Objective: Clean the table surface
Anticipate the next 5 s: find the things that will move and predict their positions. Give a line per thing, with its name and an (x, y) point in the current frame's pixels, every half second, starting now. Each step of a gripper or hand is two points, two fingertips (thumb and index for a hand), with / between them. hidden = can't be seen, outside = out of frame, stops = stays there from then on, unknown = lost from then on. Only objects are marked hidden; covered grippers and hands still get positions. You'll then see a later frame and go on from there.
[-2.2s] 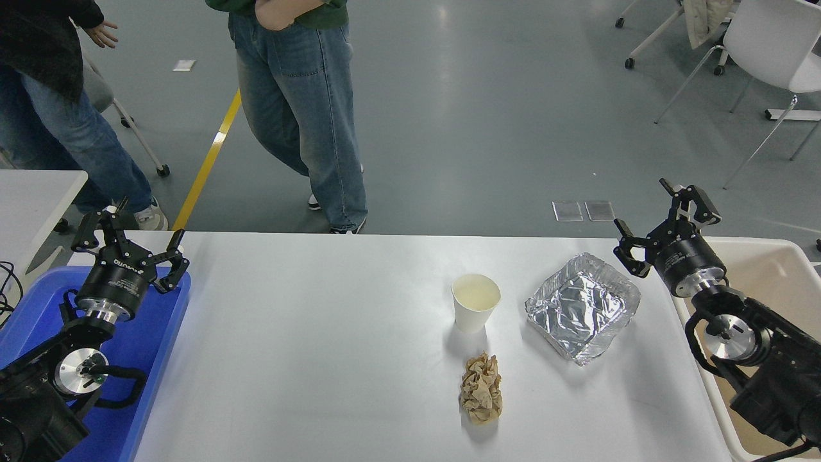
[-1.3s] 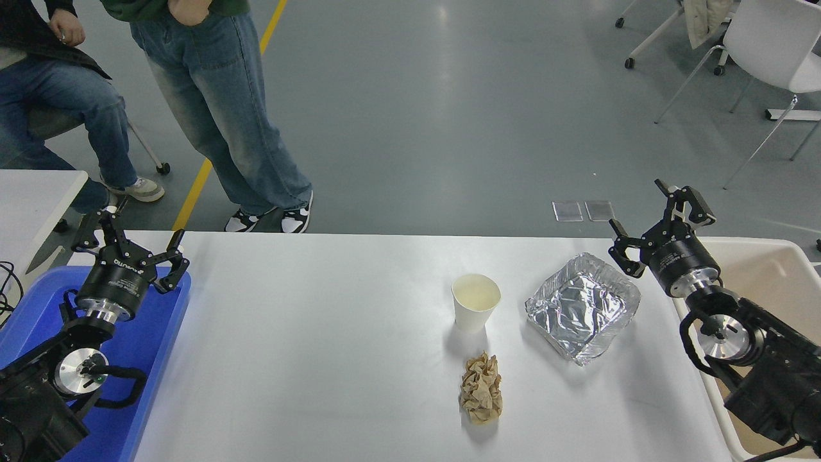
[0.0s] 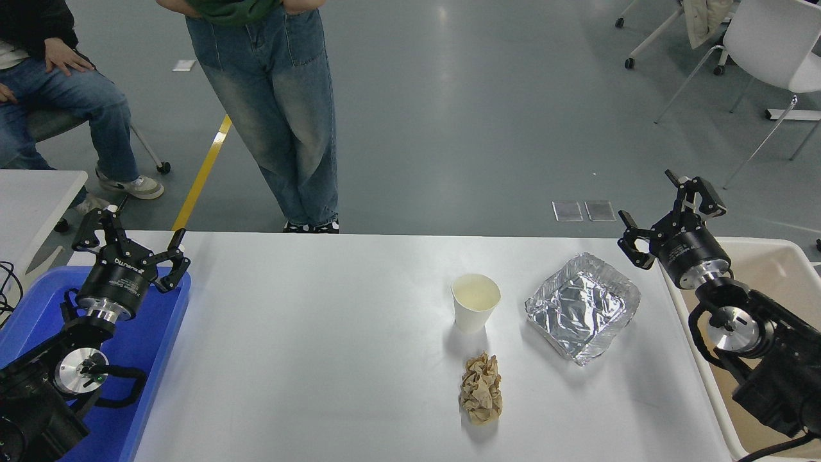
standing person's left hand (as seen in the image): (194, 10)/(200, 18) (198, 17)/(204, 26) (191, 16)/(197, 24) (188, 11)/(192, 19) (177, 8)/(177, 15) (203, 94)/(200, 105) (202, 89)/(199, 99) (193, 78)/(192, 90) (223, 90)/(224, 101) (207, 89)/(204, 99) (204, 87)/(201, 99)
standing person's right hand (as seen in the image): (286, 6)/(287, 14) (290, 10)/(292, 19) (281, 9)/(286, 21) (278, 6)/(285, 19) outside (318, 92)/(325, 102) (321, 86)/(328, 95) (332, 68)/(337, 78) (266, 83)/(269, 96) (311, 89)/(318, 98) (316, 82)/(322, 93)
seated person's hand: (51, 67)/(69, 73) (28, 58)/(37, 64) (3, 48)/(8, 64) (3, 56)/(6, 80) stops
robot's right gripper: (670, 168)/(626, 205) (661, 170)/(619, 208) (590, 185)/(575, 232) (509, 230)/(535, 264) (461, 267)/(504, 274) (469, 275)/(513, 271) (466, 289)/(510, 282) (474, 301)/(503, 293) (481, 301)/(491, 298) (490, 292)/(490, 292) (488, 288)/(488, 288)

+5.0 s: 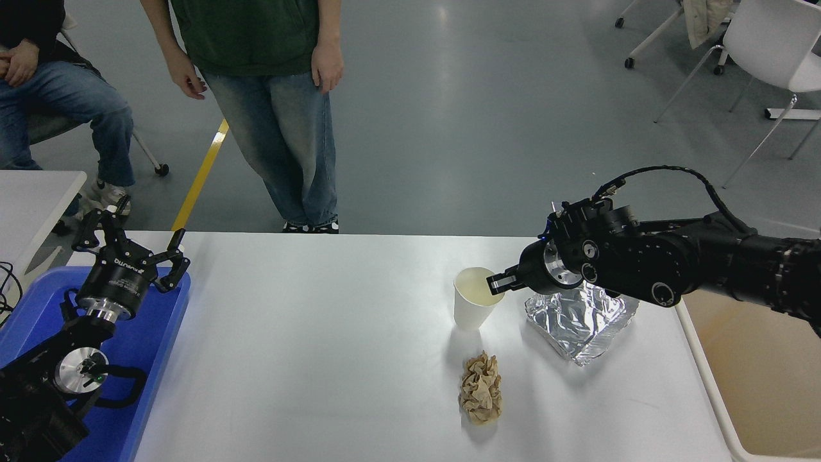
white paper cup: (476, 298) (512, 254) (592, 213) (690, 208) (766, 238) (806, 291) (810, 325) (787, 355) hidden hidden hidden
robot's right gripper: (488, 287)/(488, 287) (522, 241)/(522, 241) (613, 195)/(613, 195) (730, 208)/(730, 208) (806, 244)/(806, 244) outside outside (799, 333)/outside (801, 331)/outside (803, 326)/outside (776, 287)/(809, 329)

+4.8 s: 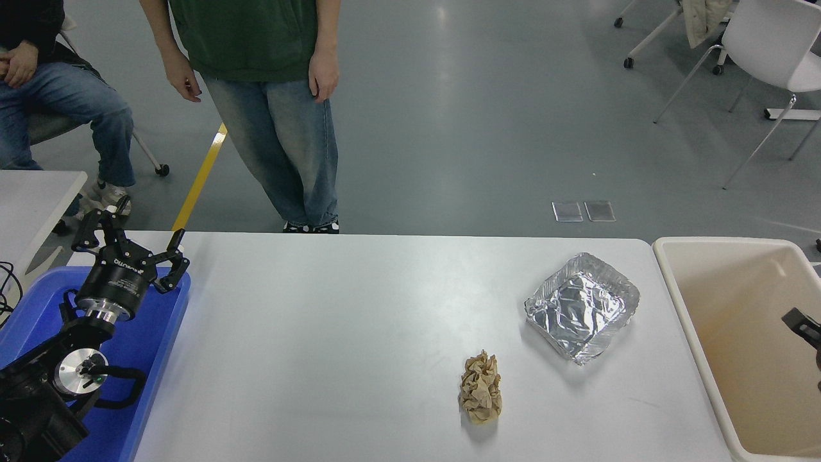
standing person's left hand (as seen in the image): (199, 91)/(198, 103) (215, 94)/(215, 104) (212, 91)/(212, 101) (219, 86)/(213, 96) outside outside (252, 21)/(244, 26) (201, 102)/(193, 111) (178, 103)/(174, 113) (241, 87)/(239, 98) (219, 113)/(217, 122)
standing person's right hand (as seen in the image): (312, 92)/(318, 103) (322, 80)/(328, 89) (313, 85)/(320, 94) (300, 98)/(303, 109) (256, 100)/(255, 112) (231, 96)/(230, 107) (257, 112)/(260, 122) (217, 85)/(226, 92) outside outside outside
robot's right gripper: (789, 300)/outside (758, 256)/(756, 303) (711, 215)/(681, 259) (637, 213)/(606, 255) (624, 198)/(593, 239) (631, 195)/(600, 236) (650, 195)/(616, 234) (651, 199)/(618, 238) (649, 198)/(616, 237) (644, 209)/(615, 251) (654, 222)/(640, 271)

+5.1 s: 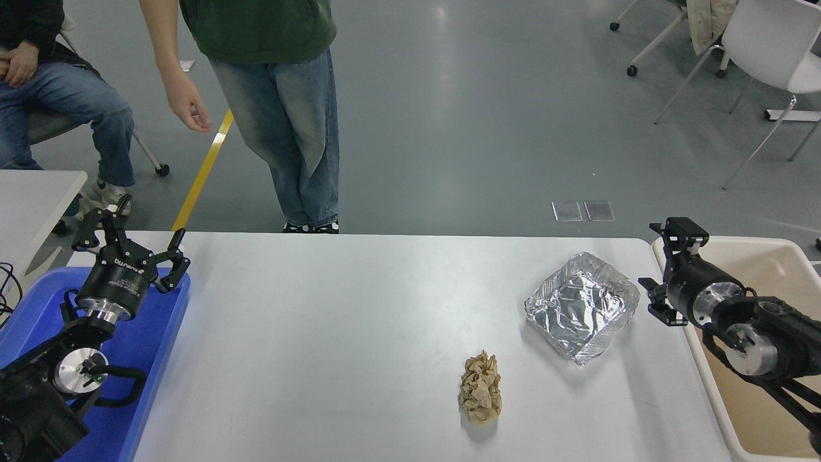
aluminium foil tray: (582, 307) (582, 307) (582, 307) (582, 307) (582, 307) (579, 306) (572, 305) (572, 303) (591, 288) (650, 265) (747, 257)
standing person's left hand (as seen in the image): (208, 122)/(205, 131) (197, 73)/(188, 85) (203, 10)/(187, 27) outside outside outside outside outside outside outside outside
robot's right gripper: (657, 222)/(648, 272) (638, 262)/(659, 308) (642, 293)/(679, 329) (605, 290)/(642, 321) (594, 301)/(632, 328) (592, 312)/(605, 321) (596, 317)/(596, 317) (599, 312)/(599, 312) (623, 296)/(623, 296) (681, 270)/(681, 270) (795, 268)/(795, 268)

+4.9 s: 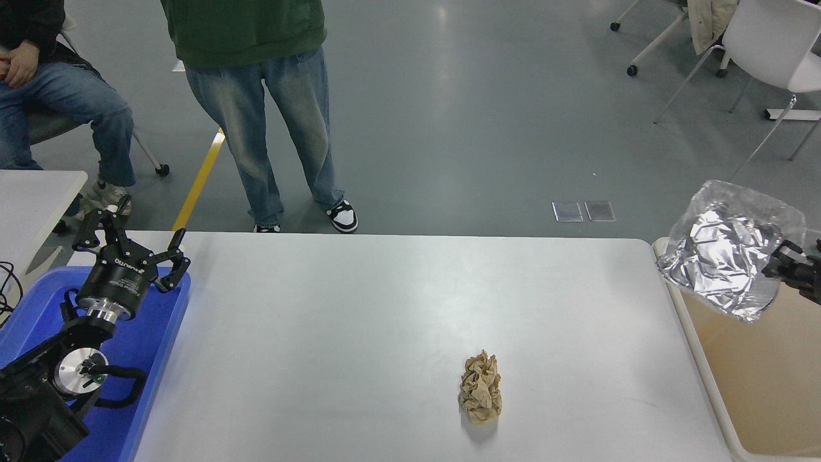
aluminium foil tray: (731, 250) (810, 282) (810, 332) (785, 347) (785, 344) hidden hidden hidden hidden hidden hidden
robot's right gripper: (767, 264)/(767, 264) outside outside outside (817, 371)/(817, 371) (809, 337)/(819, 391) (811, 336)/(820, 390) (785, 319)/(790, 370) (733, 253)/(718, 300) (702, 170)/(664, 212) (658, 185)/(618, 222)

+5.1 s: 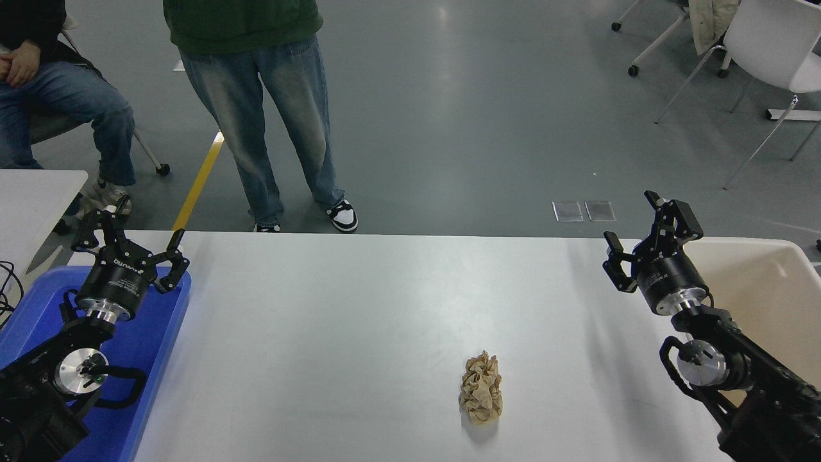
robot's right gripper: (648, 190)/(609, 227) (628, 205)/(592, 239) (631, 201)/(595, 235) (599, 202)/(579, 246) (531, 201)/(542, 243) (478, 273)/(515, 284) (470, 336)/(515, 333) (469, 358)/(520, 371) (441, 375)/(490, 392) (446, 369)/(495, 379) (440, 378)/(489, 388)

